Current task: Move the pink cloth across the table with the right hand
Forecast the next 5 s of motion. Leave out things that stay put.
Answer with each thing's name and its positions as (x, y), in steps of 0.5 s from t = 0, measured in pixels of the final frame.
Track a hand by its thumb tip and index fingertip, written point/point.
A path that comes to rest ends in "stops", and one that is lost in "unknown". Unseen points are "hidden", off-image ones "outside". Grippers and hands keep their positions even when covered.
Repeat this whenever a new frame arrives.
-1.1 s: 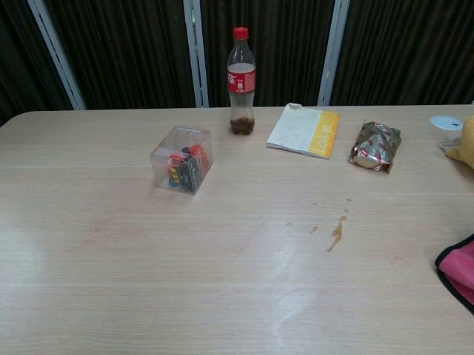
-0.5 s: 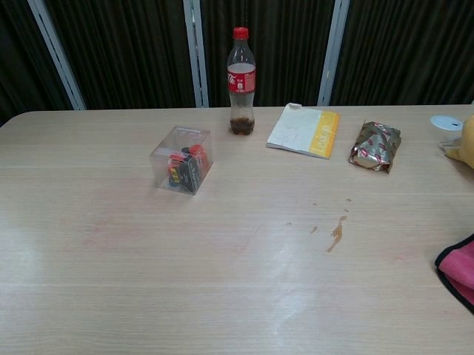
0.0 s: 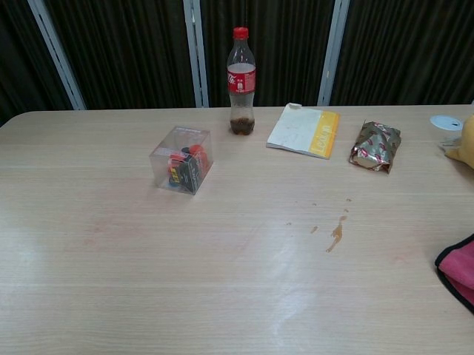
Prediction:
pink cloth with black trim: (461, 272) (461, 272) (461, 272) (460, 272) (450, 271) (414, 260) (357, 239) (333, 233) (367, 225) (413, 210) (430, 188)
right robot hand: outside outside outside outside outside (422, 254)/(414, 229) (346, 231)/(342, 208) (320, 229)/(316, 207) (367, 220)/(364, 198) (426, 198)/(425, 177) (444, 171)/(447, 150)

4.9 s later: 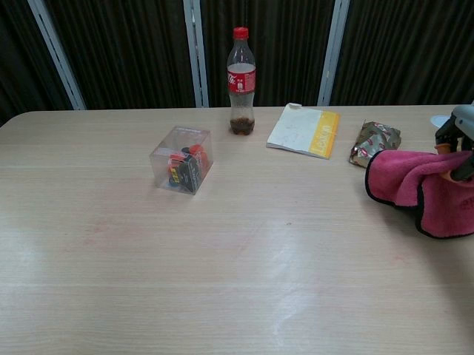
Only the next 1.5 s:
pink cloth with black trim: (428, 192) (437, 176) (429, 210) (427, 220)
right robot hand: (441, 175)/(444, 153) (456, 157)/(460, 135) (455, 105)/(468, 95) outside

